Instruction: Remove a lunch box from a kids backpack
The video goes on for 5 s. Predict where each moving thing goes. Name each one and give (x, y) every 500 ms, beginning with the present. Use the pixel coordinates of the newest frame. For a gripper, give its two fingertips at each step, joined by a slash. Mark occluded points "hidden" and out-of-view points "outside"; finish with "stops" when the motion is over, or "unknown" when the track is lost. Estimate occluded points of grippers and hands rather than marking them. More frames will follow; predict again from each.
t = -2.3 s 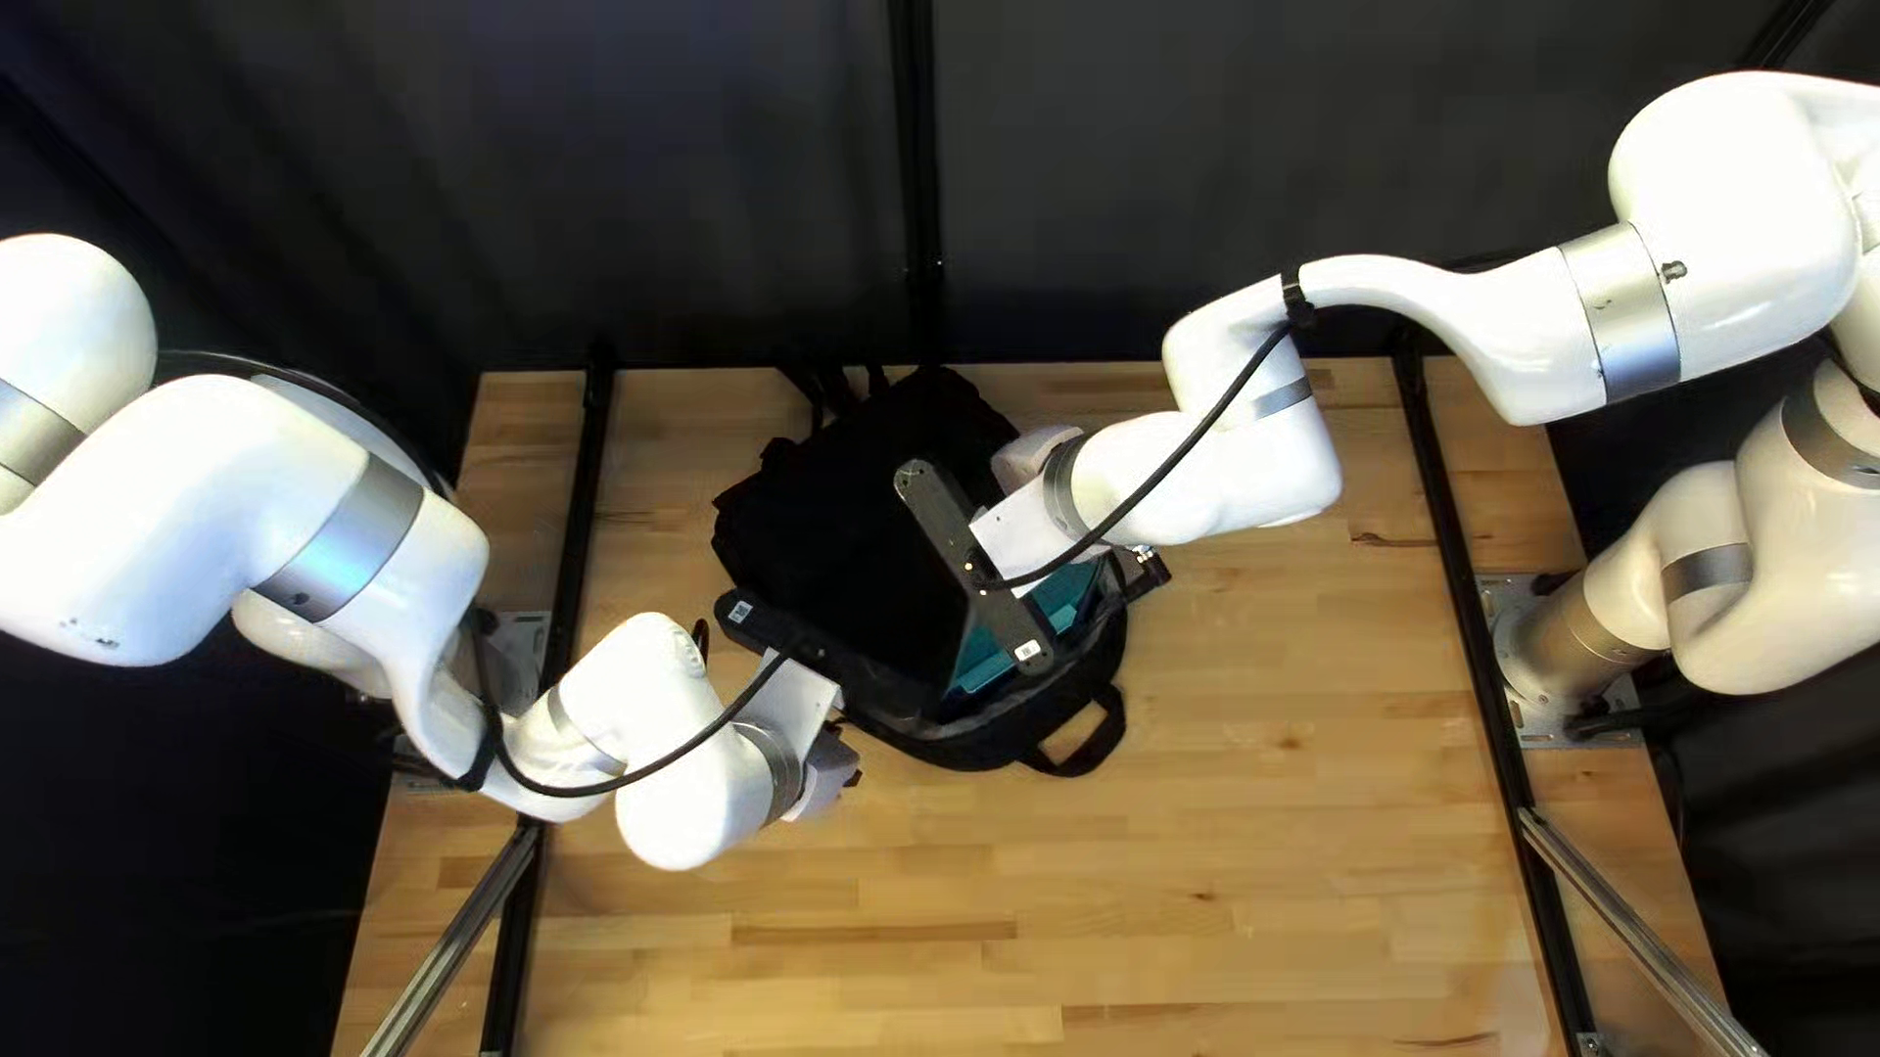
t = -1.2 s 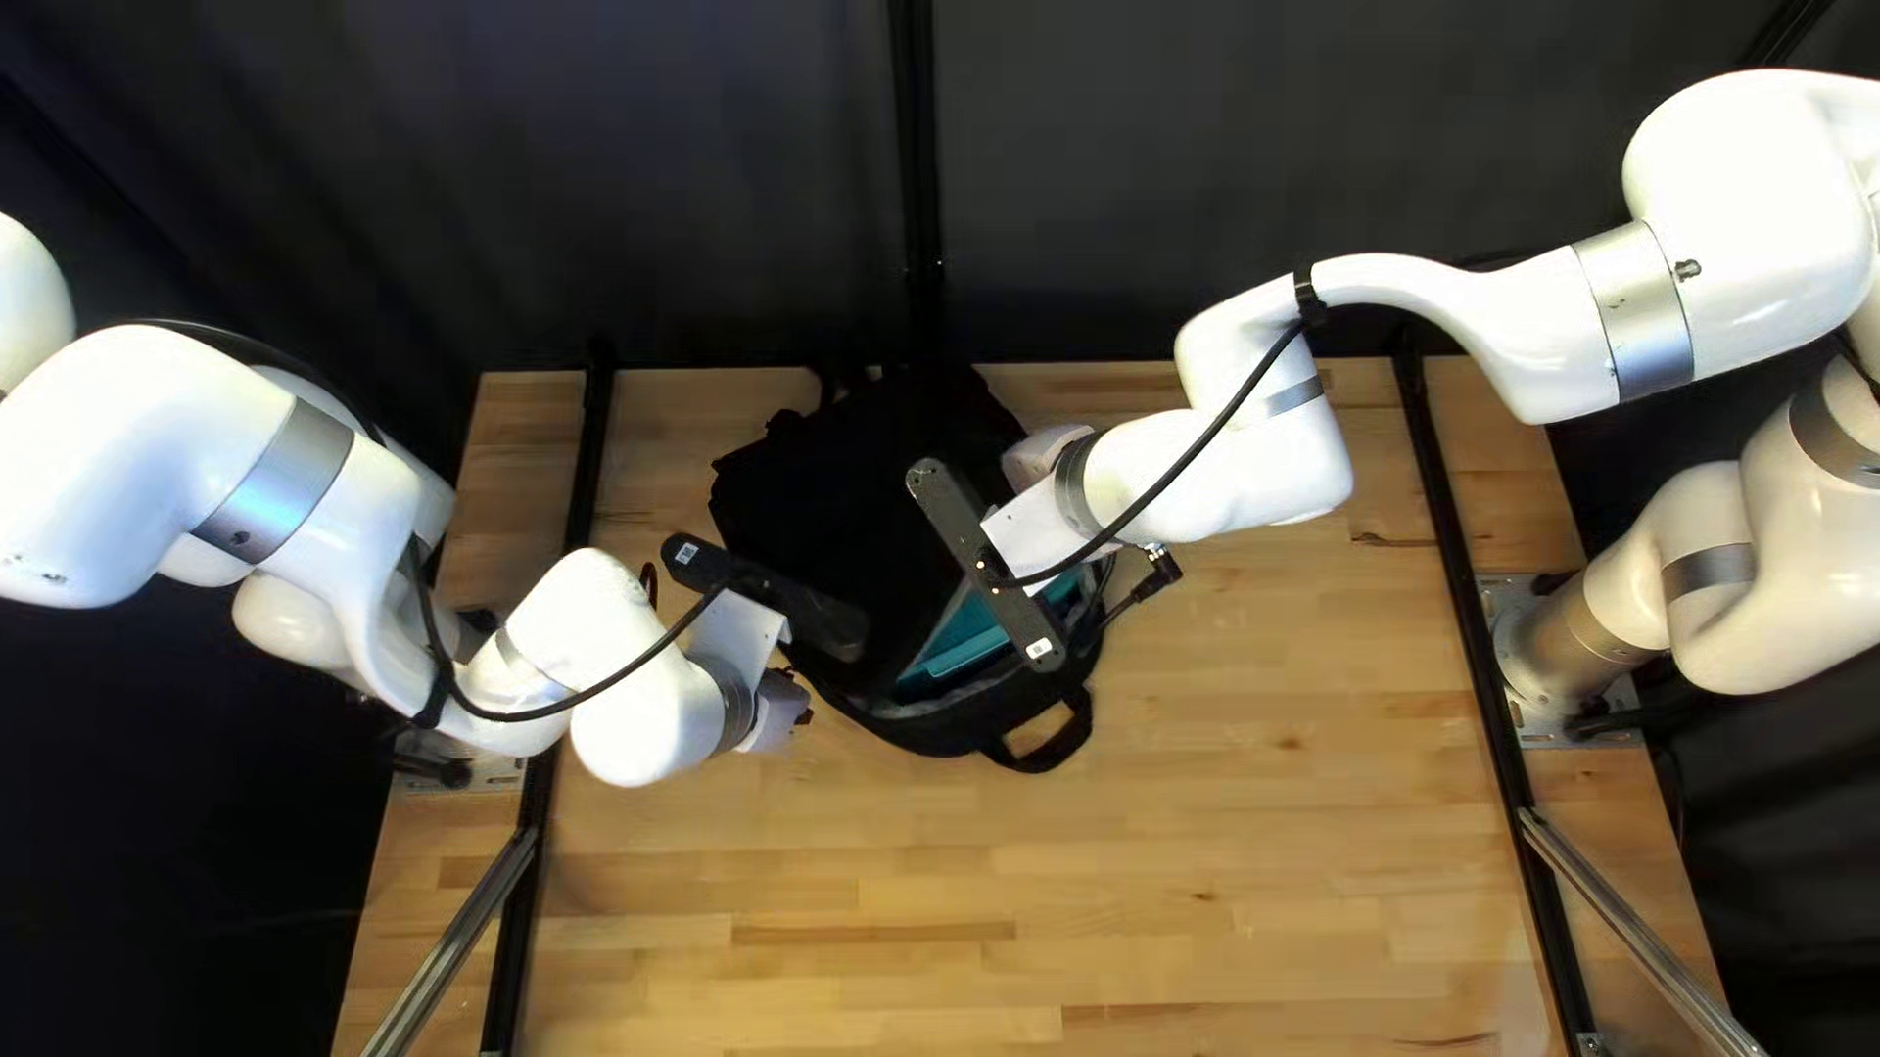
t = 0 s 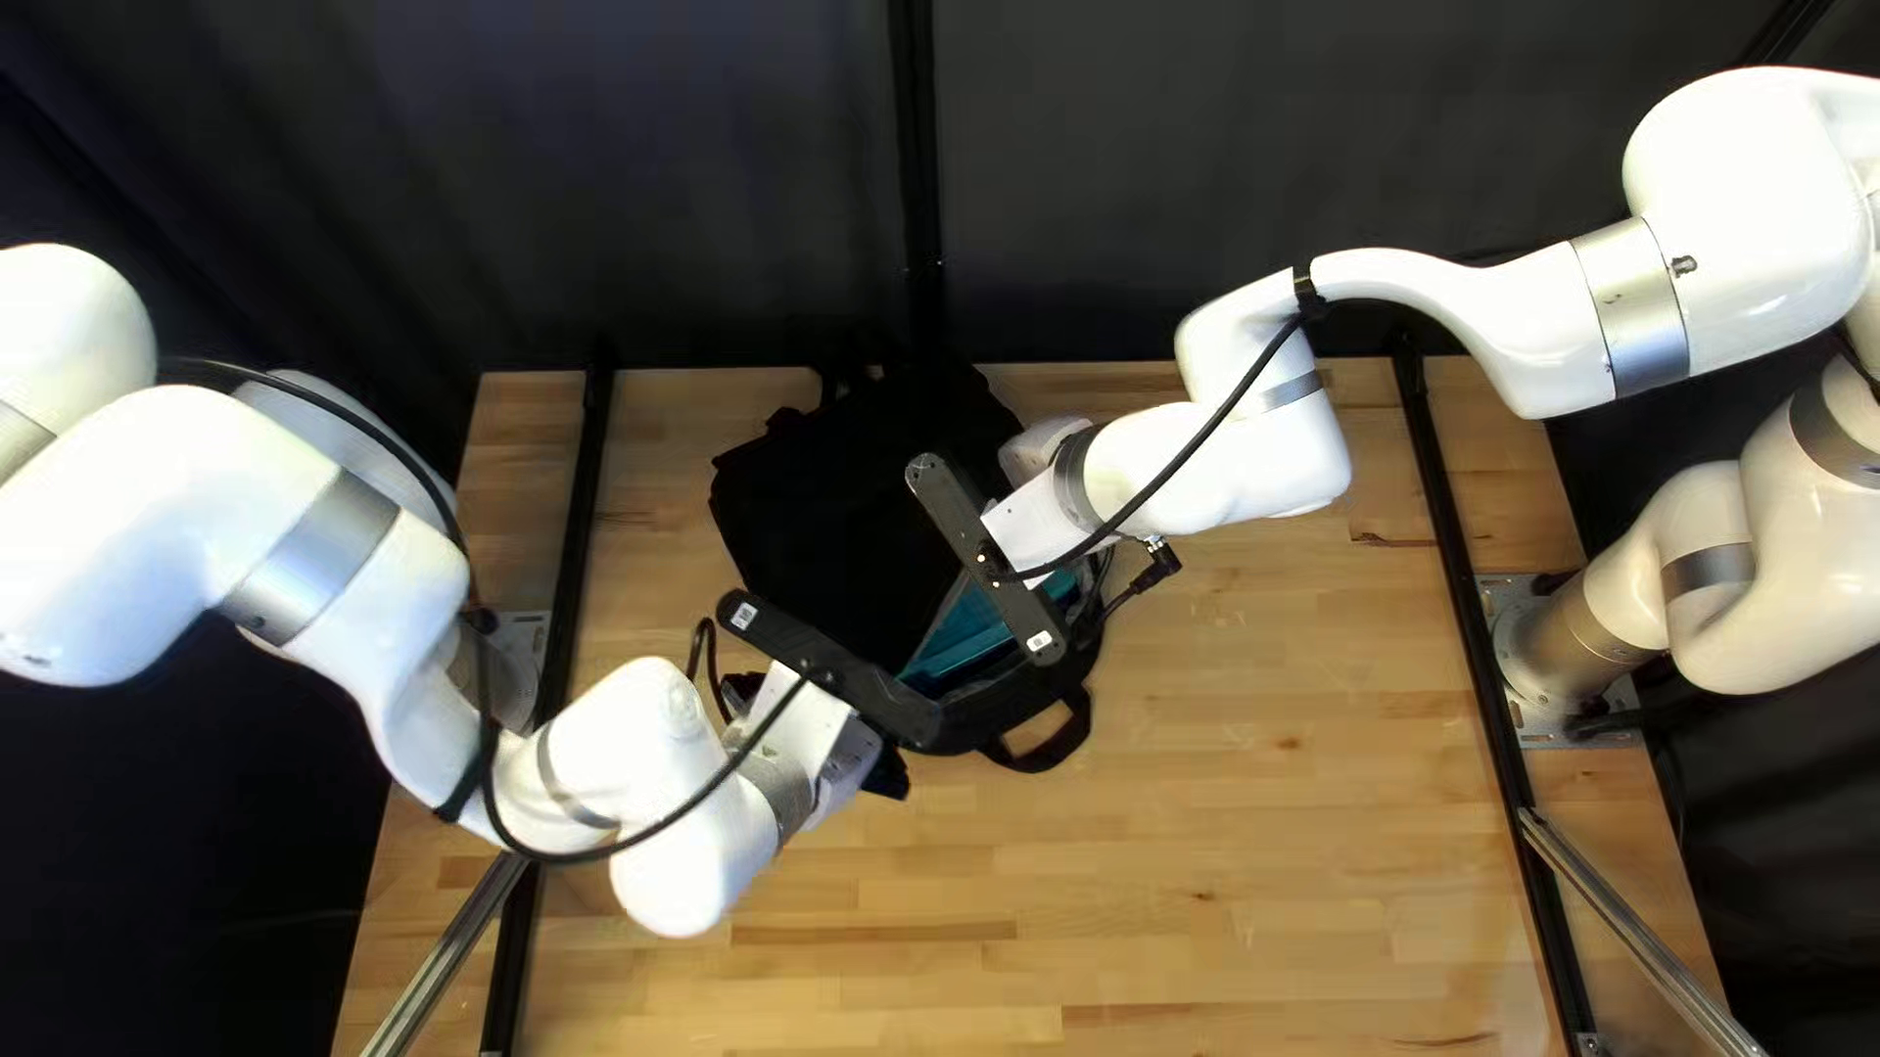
teal lunch box: (946, 593) (946, 593) (946, 593) (948, 593) (962, 598) (983, 596) stops
robot's left gripper: (797, 673)/(885, 726) (863, 667)/(863, 667) (865, 622)/(865, 622) (865, 603)/(865, 603) (875, 608)/(875, 608) (909, 610)/(909, 610) stops
robot's right gripper: (1018, 492)/(1018, 492) (1015, 494)/(1015, 494) (1050, 539)/(992, 459) (1066, 566)/(1005, 485) (1080, 612)/(1020, 535) (1075, 665)/(1012, 596) (1072, 660)/(1011, 594) (1080, 645)/(1019, 579) (1076, 654)/(1017, 588) (1092, 677)/(1033, 612) (1067, 646)/(1019, 594)

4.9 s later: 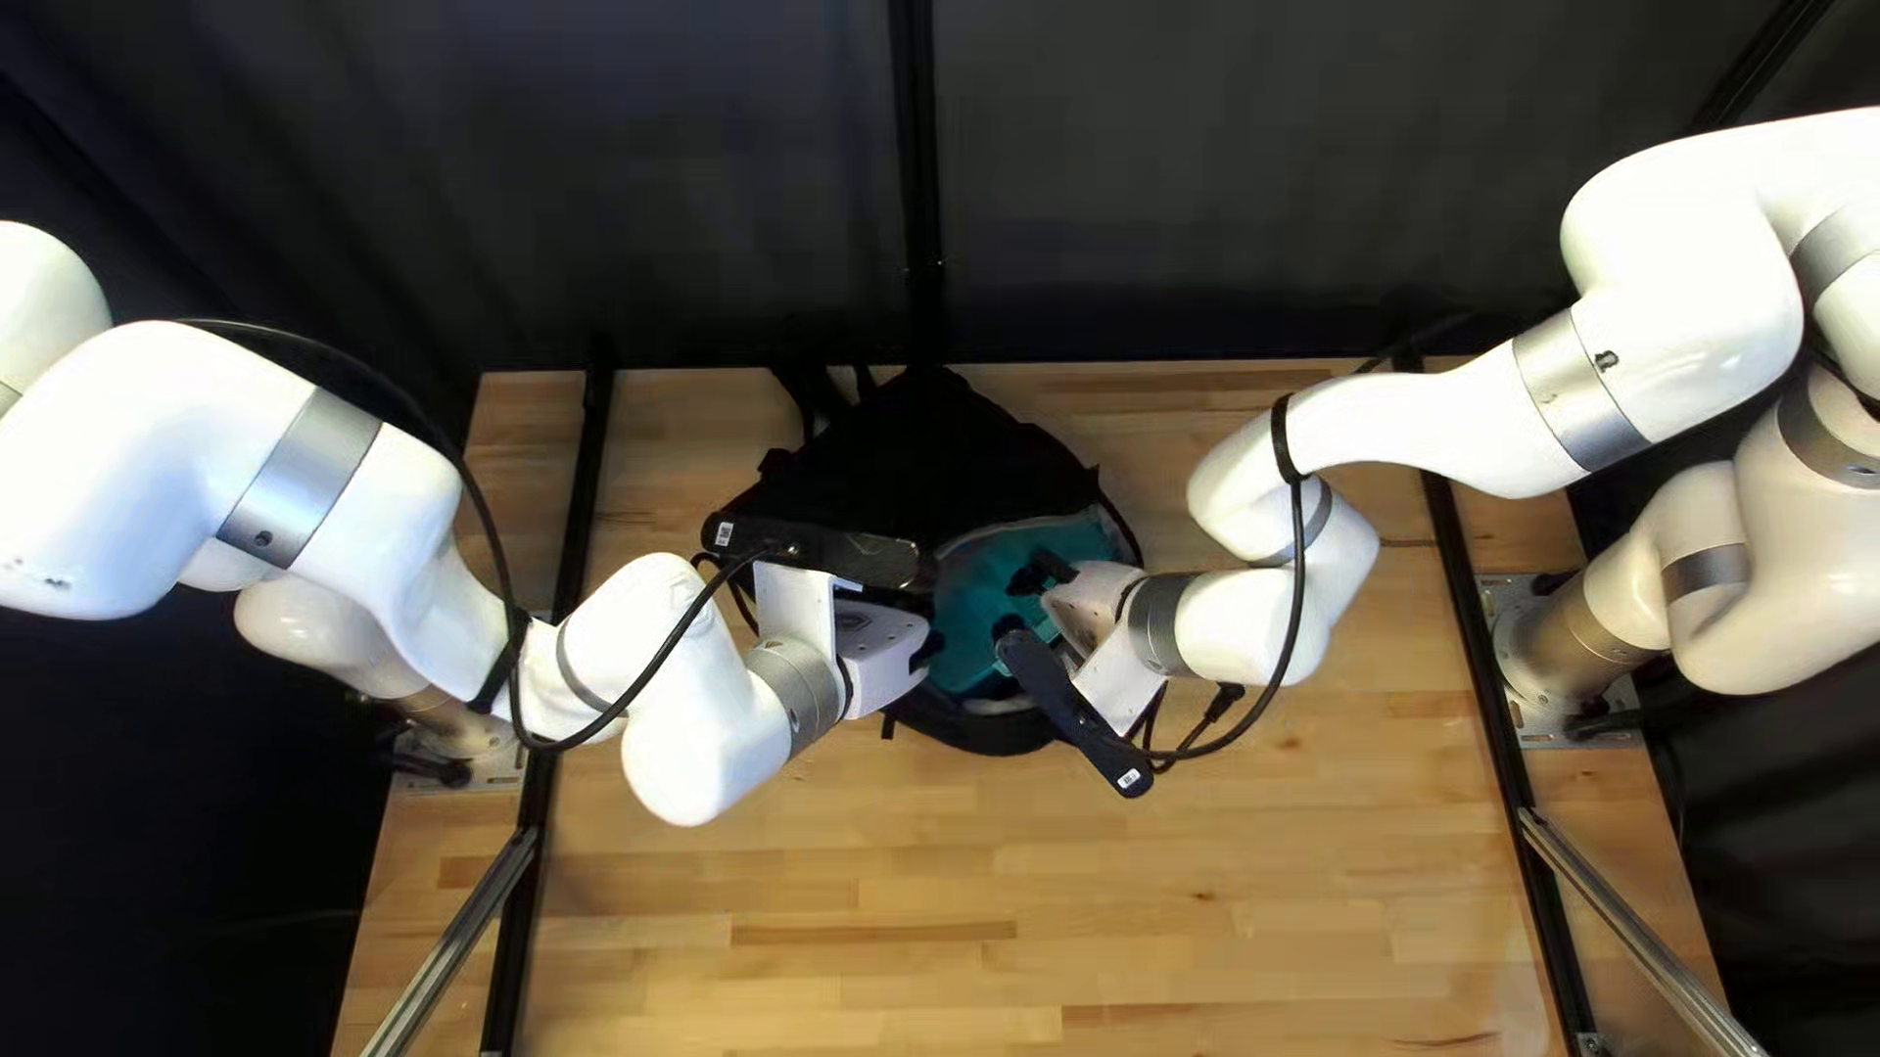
teal lunch box: (996, 590) (996, 593) (1002, 590) (1013, 591) (1025, 593) (1052, 589) (1105, 570) (1185, 520) (1214, 469) (1212, 431) (1223, 418)
robot's left gripper: (910, 602)/(910, 602) (909, 603)/(909, 603) (908, 603)/(908, 603) (909, 603)/(909, 603) (909, 602)/(909, 602) (904, 598)/(904, 598) (884, 596)/(884, 596) (862, 595)/(862, 595) (827, 591)/(827, 591) stops
robot's right gripper: (1072, 650)/(1016, 588) (1042, 631)/(1042, 631) (1043, 615)/(1043, 615) (1041, 585)/(1041, 585) (1056, 576)/(1056, 576) (1079, 569)/(1079, 569) (1145, 541)/(1145, 541) (1211, 474)/(1211, 474) (1260, 401)/(1260, 401) (1222, 360)/(1222, 360) (1248, 374)/(1248, 374)

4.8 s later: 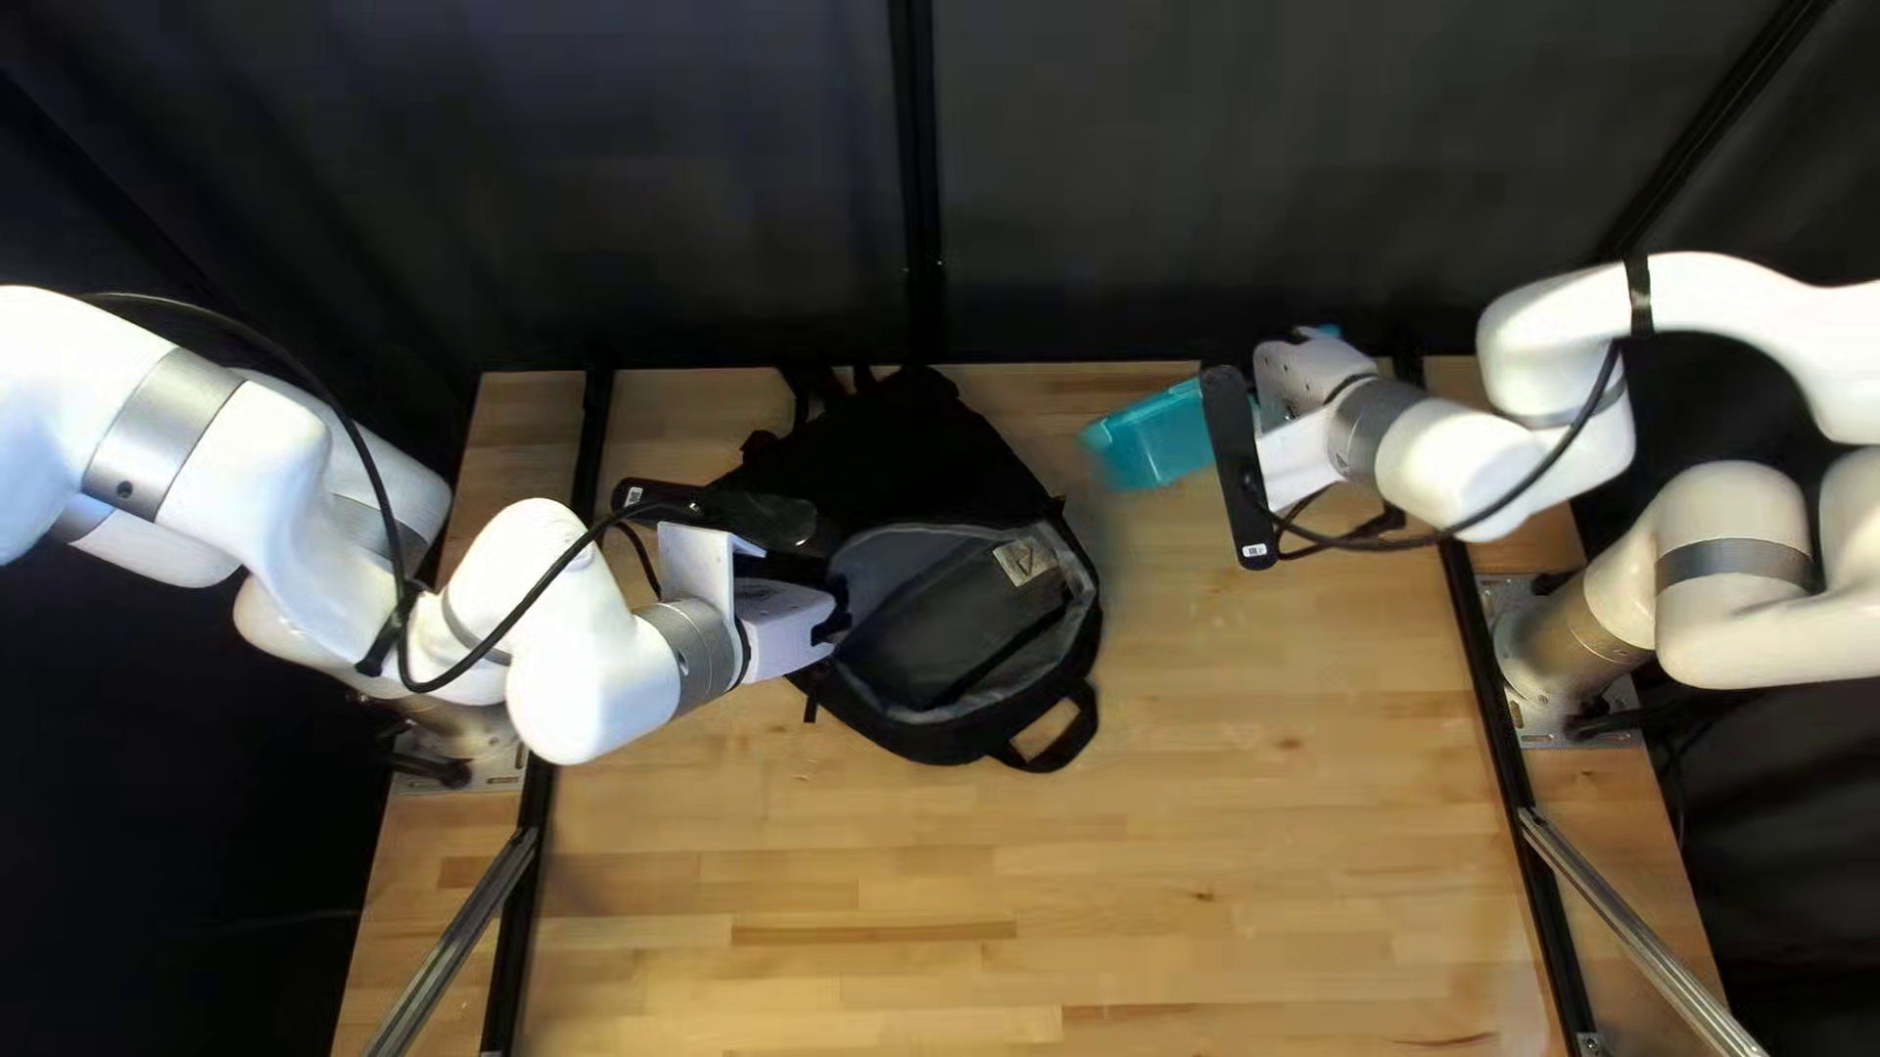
teal lunch box: (1213, 417) (1243, 420) (1249, 429) (1248, 462) (1242, 488) (1242, 510) (1233, 527) (1229, 537) stops
robot's left gripper: (826, 591)/(826, 591) (834, 588)/(834, 588) (834, 588)/(834, 588) (835, 589)/(835, 589) (834, 592)/(834, 592) (835, 594)/(835, 594) (838, 596)/(838, 596) (839, 596)/(839, 596) (839, 593)/(839, 593) (843, 592)/(843, 592) (796, 586)/(884, 609)
robot's right gripper: (1236, 368)/(1236, 368) (1263, 381)/(1263, 381) (1265, 393)/(1265, 393) (1270, 430)/(1270, 430) (1268, 472)/(1268, 472) (1287, 538)/(1287, 538) (1275, 583)/(1275, 583) (1271, 604)/(1271, 604) (1293, 649)/(1284, 577) (1330, 564)/(1321, 481) (1322, 450)/(1309, 351)

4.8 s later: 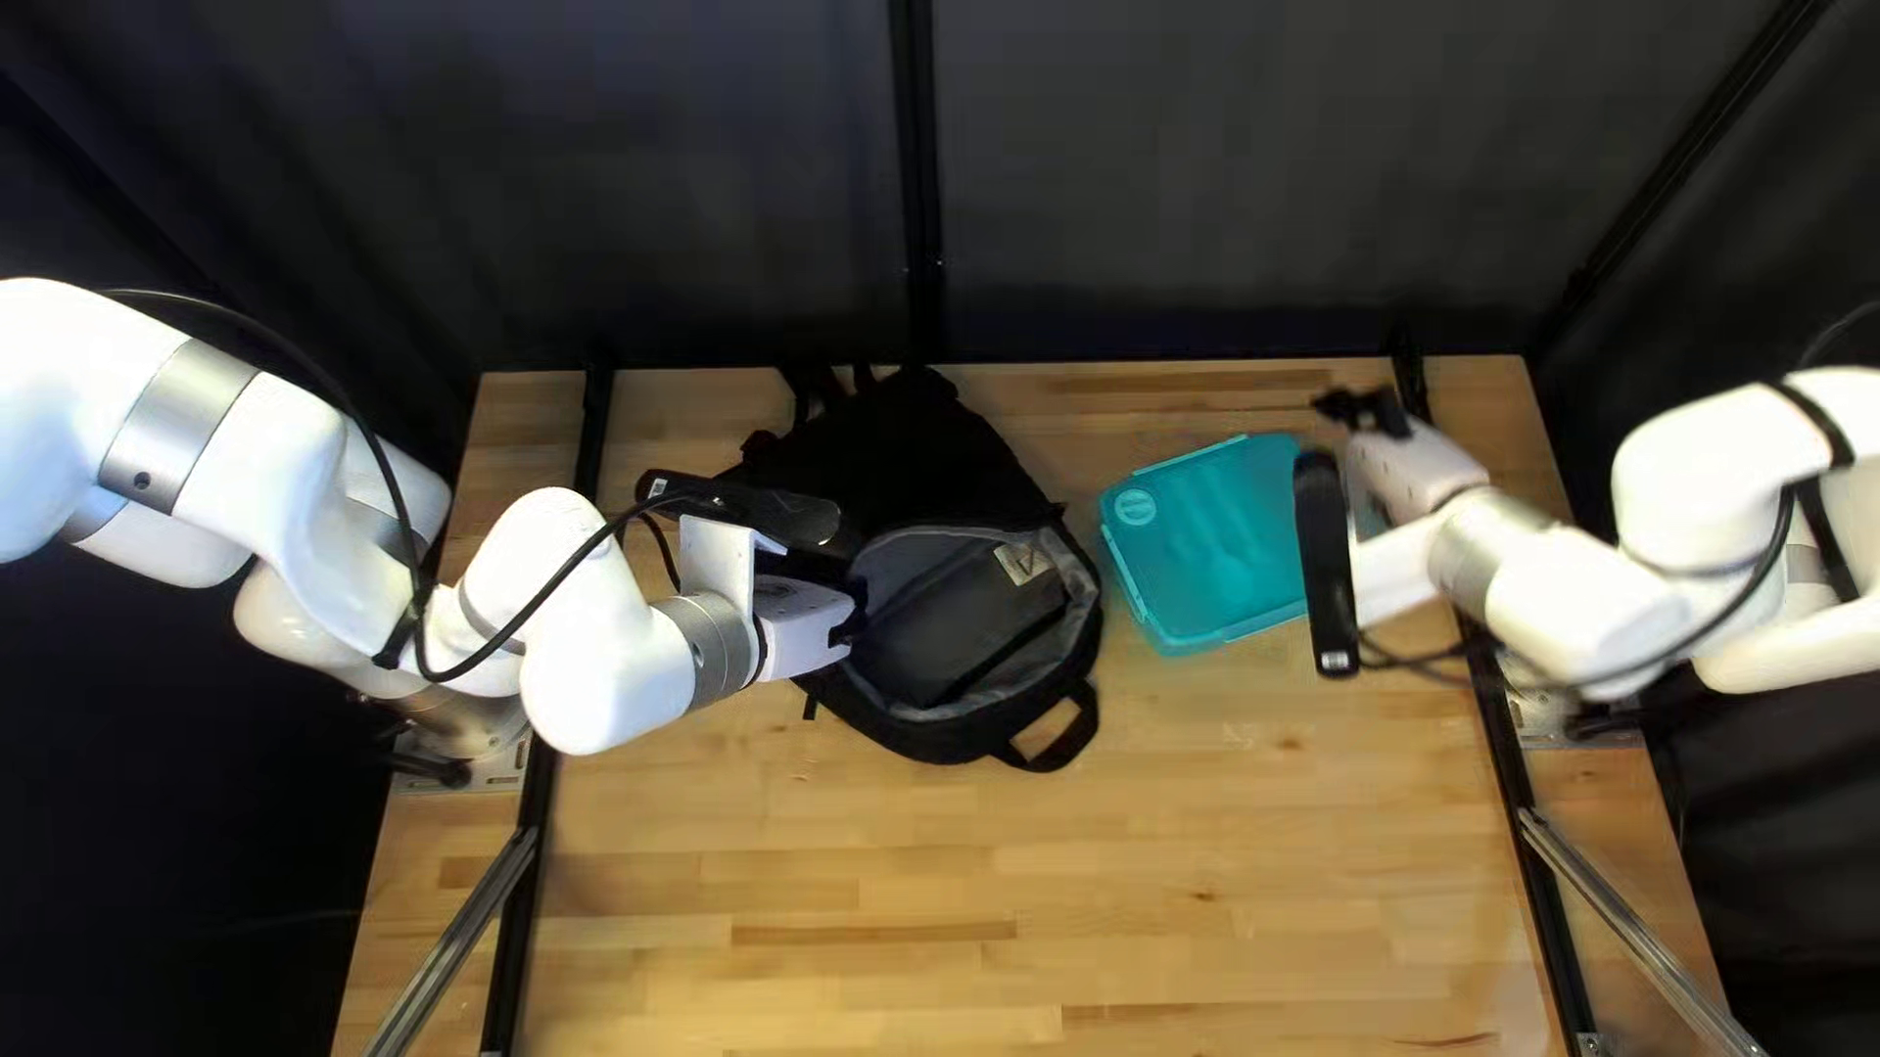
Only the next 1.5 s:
robot's left gripper: (836, 591)/(851, 595) (793, 590)/(882, 616) (763, 586)/(857, 617) (711, 550)/(808, 578)
robot's right gripper: (1333, 491)/(1322, 398) (1310, 457)/(1296, 359) (1316, 451)/(1301, 348) (1346, 430)/(1331, 320)

